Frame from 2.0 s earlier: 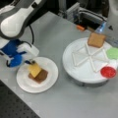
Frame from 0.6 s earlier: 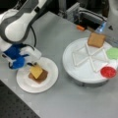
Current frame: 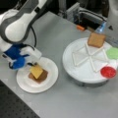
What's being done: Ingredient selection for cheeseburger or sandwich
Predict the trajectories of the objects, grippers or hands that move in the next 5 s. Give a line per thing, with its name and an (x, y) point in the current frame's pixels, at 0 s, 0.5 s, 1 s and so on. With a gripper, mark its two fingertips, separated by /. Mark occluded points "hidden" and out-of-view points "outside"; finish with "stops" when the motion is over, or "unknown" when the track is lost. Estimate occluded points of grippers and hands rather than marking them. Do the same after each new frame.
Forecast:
yellow cheese slice: (37, 71) (39, 73) stops
robot gripper: (33, 66)/(36, 65) (31, 66)/(38, 65) (29, 66)/(40, 65) (31, 63)/(42, 61) (36, 58)/(49, 59) (47, 53)/(61, 56) (62, 48)/(75, 53) (70, 45)/(82, 52) (76, 45)/(86, 52) (80, 47)/(90, 55) (84, 50)/(94, 57)

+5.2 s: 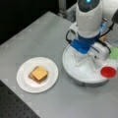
green lettuce leaf: (113, 53) (113, 53) (113, 53) (113, 52) (113, 52) (113, 52) (113, 51) (112, 50) (111, 48) hidden hidden
red tomato slice: (108, 72) (108, 72) (108, 72) (109, 71) (110, 71) (110, 70) (111, 70) (112, 69) (113, 67) (114, 65) (114, 62)
robot gripper: (85, 51)/(96, 58) (86, 52)/(97, 59) (87, 53)/(99, 60) (87, 54)/(98, 61) (87, 54)/(98, 61) (87, 54)/(98, 61) (86, 54)/(98, 61) (86, 55)/(98, 60) (85, 56)/(99, 60) (85, 57)/(99, 60) (86, 58)/(100, 59)

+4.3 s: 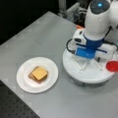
brown bread slice: hidden hidden hidden (79, 41) (76, 42) (73, 44) (71, 46) (70, 47) (70, 47) (70, 48) (69, 49)
red tomato slice: (114, 66) (114, 64) (115, 61) (115, 58) (114, 55) (113, 52) (112, 50) (111, 49) (111, 49) hidden hidden
robot gripper: (85, 57)/(99, 60) (86, 57)/(99, 59) (86, 58)/(100, 59) (86, 59)/(100, 58) (87, 60)/(100, 56) (88, 61)/(100, 55) (88, 61)/(100, 55) (89, 62)/(101, 55) (89, 62)/(101, 55) (92, 62)/(104, 55) (95, 62)/(108, 55)

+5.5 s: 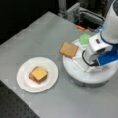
robot gripper: (98, 62)/(112, 55) (97, 58)/(112, 52) (94, 50)/(112, 48) (91, 44)/(111, 45) (86, 39)/(108, 41) (81, 35)/(101, 37) (76, 32)/(93, 33) (73, 30)/(87, 31) (71, 31)/(83, 30) (68, 32)/(78, 30) (61, 35)/(70, 31)

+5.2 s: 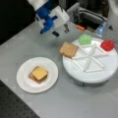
brown bread slice: (68, 50) (68, 50) (68, 50) (68, 50) (68, 50) (68, 50) (68, 50) (68, 50) (68, 50) (65, 49) (61, 49)
robot gripper: (58, 36)/(67, 32) (57, 42)/(65, 37) (60, 46)/(66, 41) (61, 47)/(67, 42) (62, 48)/(68, 42) (63, 49)/(69, 43) (64, 49)/(69, 44) (64, 48)/(68, 45) (64, 47)/(66, 45) (62, 46)/(64, 44) (58, 45)/(60, 44)

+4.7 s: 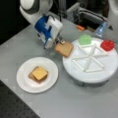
brown bread slice: (64, 48) (59, 49) (54, 50) (48, 52) (39, 59) (38, 62) (36, 64) (35, 67) (35, 68) (37, 69) (37, 68)
robot gripper: (61, 45)/(63, 43) (56, 46)/(58, 44) (50, 46)/(52, 44) (44, 47)/(46, 46) (36, 54)/(39, 53) (34, 57)/(37, 56) (33, 59)/(35, 59) (31, 62)/(34, 61) (32, 62)/(35, 62) (34, 63)/(36, 63) (34, 63)/(37, 63)

